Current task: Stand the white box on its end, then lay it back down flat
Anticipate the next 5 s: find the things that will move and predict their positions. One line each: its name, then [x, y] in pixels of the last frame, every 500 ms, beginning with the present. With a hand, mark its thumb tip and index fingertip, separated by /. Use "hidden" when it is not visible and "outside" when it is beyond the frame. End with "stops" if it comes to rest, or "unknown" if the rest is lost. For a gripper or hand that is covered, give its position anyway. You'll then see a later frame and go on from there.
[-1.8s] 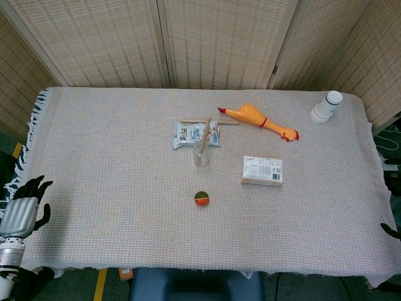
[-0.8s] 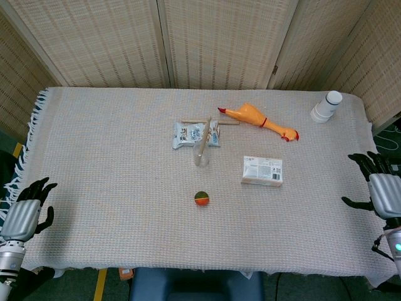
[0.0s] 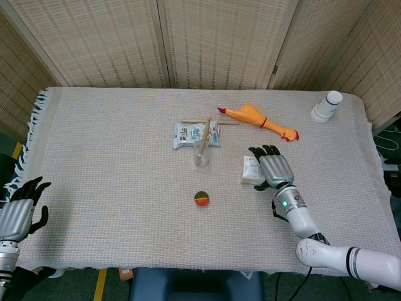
white tissue box: [262, 171] [262, 171] [262, 171] [262, 171] [259, 169] [257, 163] [260, 157] [259, 161] [256, 166] [262, 170] [266, 170]
right robot hand: [254, 187]/[249, 149] [256, 182]/[254, 145] [254, 182]/[251, 149] [249, 182]/[247, 153] [245, 179]/[244, 151] [246, 170]/[252, 142] [255, 161]/[267, 134] [255, 165]/[264, 138] [254, 174]/[261, 145] [260, 180]/[267, 150] [267, 181]/[272, 147]

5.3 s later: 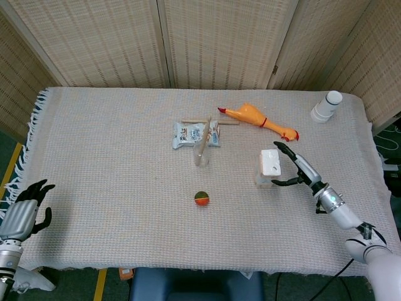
white tissue box: [268, 169] [268, 169] [268, 169] [268, 169] [268, 169] [267, 167] [261, 160] [253, 151] [244, 161] [243, 166] [248, 169]
right robot hand: [271, 181]/[274, 142] [272, 186]/[272, 143] [277, 186]/[270, 143] [272, 182]/[264, 143] [270, 179]/[263, 145] [268, 176]/[263, 148] [264, 168]/[264, 140] [264, 161]/[269, 133] [256, 171]/[258, 145] [257, 176]/[257, 150] [263, 181]/[260, 152]

